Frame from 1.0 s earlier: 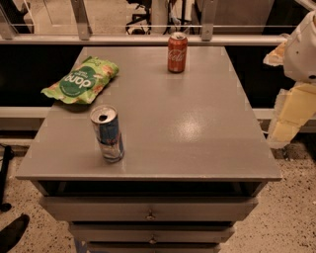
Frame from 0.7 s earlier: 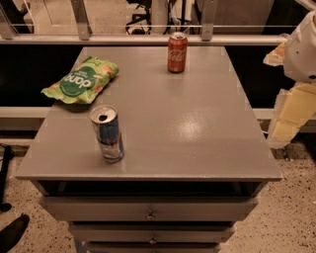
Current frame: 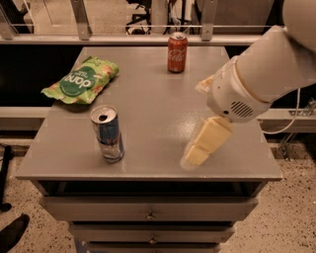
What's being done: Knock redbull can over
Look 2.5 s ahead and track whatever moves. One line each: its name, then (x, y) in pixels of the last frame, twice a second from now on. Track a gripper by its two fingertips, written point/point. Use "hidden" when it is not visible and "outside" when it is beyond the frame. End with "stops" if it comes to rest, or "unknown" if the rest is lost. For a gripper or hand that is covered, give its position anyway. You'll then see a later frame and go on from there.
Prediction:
blue and silver Red Bull can: (108, 134) (108, 134) (108, 134) (106, 126) (105, 119) (104, 114)
robot gripper: (186, 165)/(197, 88) (133, 166)/(156, 96) (102, 159)/(138, 96) (102, 140)/(124, 100) (101, 122)/(110, 103) (101, 110)/(101, 105)

